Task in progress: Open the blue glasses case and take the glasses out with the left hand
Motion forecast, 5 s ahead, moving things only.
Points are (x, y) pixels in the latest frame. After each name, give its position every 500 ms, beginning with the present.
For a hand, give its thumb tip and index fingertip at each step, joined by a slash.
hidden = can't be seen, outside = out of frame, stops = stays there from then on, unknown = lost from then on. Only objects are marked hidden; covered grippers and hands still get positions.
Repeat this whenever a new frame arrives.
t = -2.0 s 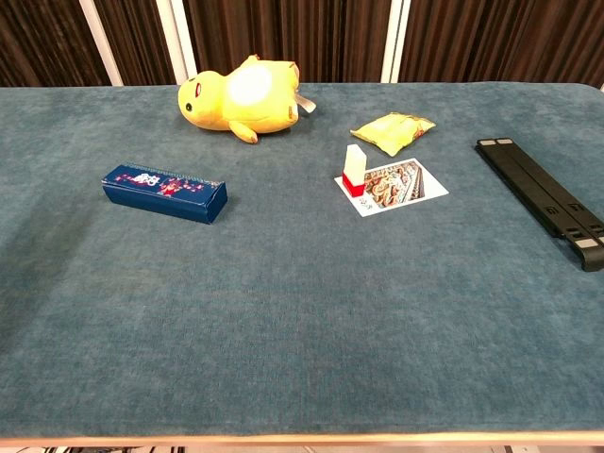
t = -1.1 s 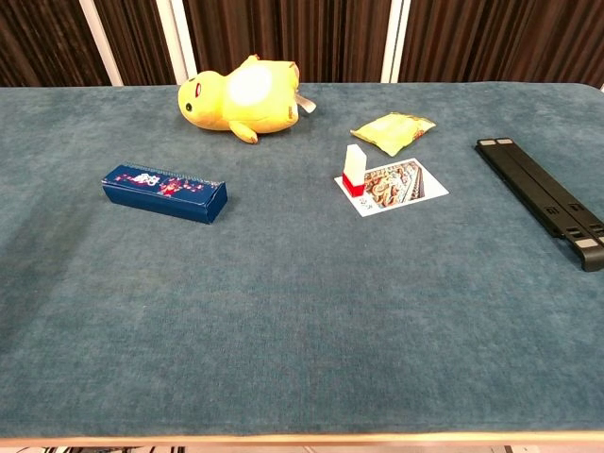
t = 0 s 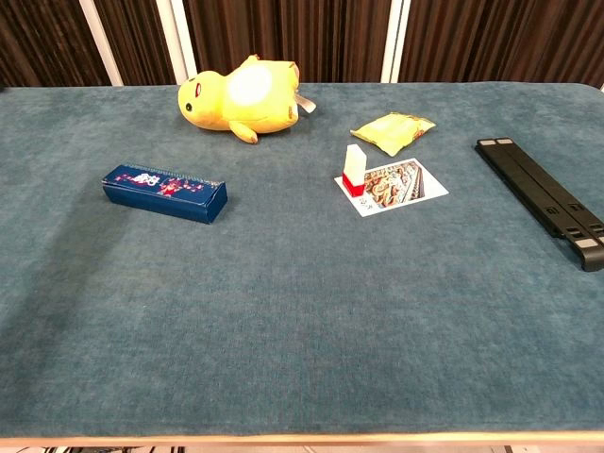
blue glasses case: (165, 193) (165, 193) (165, 193) (164, 193) (163, 193) (163, 193) (164, 193) (165, 193) (164, 190) (163, 187) (165, 180)
left robot hand: outside (79, 175)/(115, 120) (107, 190)/(142, 145) (112, 200)/(146, 155) (115, 200)/(147, 151) (127, 199)/(159, 150) (130, 197)/(161, 151) (133, 196)/(164, 152) (133, 192)/(162, 149) (133, 186)/(163, 149) (129, 148)/(143, 101)

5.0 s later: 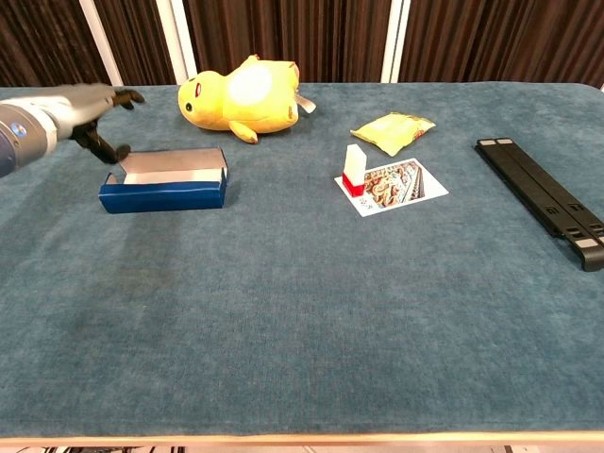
blue glasses case: (165, 180) (167, 179) (167, 181) (164, 182) (153, 191) (140, 211) (145, 227) (151, 232) (151, 232) (146, 237) (138, 247)
wire-frame glasses: hidden hidden hidden hidden hidden (153, 208) (168, 209) (178, 210) (178, 210) (170, 213) (155, 220)
left robot hand: (129, 148)/(143, 101) (98, 166)/(120, 101) (91, 196)/(119, 141) (87, 217)/(115, 178) (88, 236)/(117, 197) (113, 266)/(152, 222) (160, 253)/(203, 199) (170, 215)/(210, 159) (158, 210)/(190, 167) (138, 217)/(161, 186) (105, 224)/(127, 194)

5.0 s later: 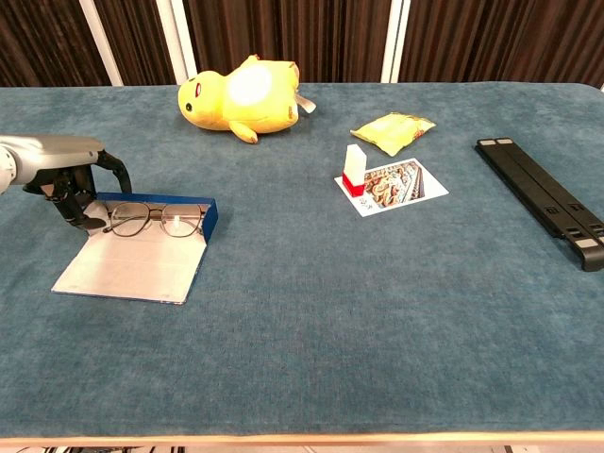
blue glasses case: (138, 247) (138, 247) (138, 247) (138, 247) (138, 247) (138, 247) (136, 235) (131, 210) (119, 198) (116, 200) (117, 205)
wire-frame glasses: (155, 220) (155, 220) (155, 220) (155, 220) (155, 220) (155, 220) (151, 207) (140, 182) (122, 173) (109, 194) (91, 242)
left robot hand: (105, 224)/(127, 194) (142, 203)/(157, 191) (154, 201)/(167, 192) (158, 200)/(170, 192) (157, 204)/(168, 196) (158, 205)/(168, 197) (153, 192)/(163, 183) (141, 166)/(151, 155) (125, 153)/(134, 142) (122, 155)/(131, 143) (121, 163)/(131, 144)

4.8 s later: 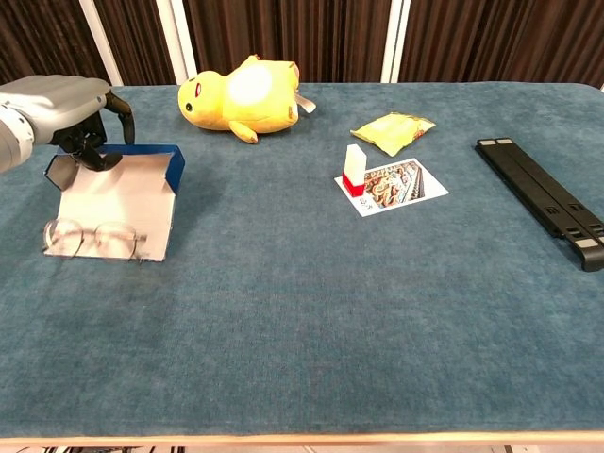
blue glasses case: (114, 201) (121, 211) stops
wire-frame glasses: (92, 240) (90, 246) (90, 246) (90, 246) (90, 246) (90, 246) (91, 245) (121, 237) (203, 231) (250, 241) (251, 241)
left robot hand: (121, 157)/(130, 145) (122, 174)/(131, 142) (104, 202)/(110, 182) (89, 225)/(92, 215) (85, 229)/(88, 219) (82, 236)/(84, 227) (92, 238)/(91, 234) (120, 229)/(120, 226) (201, 223)/(203, 216) (234, 224)/(239, 205) (209, 211)/(218, 181)

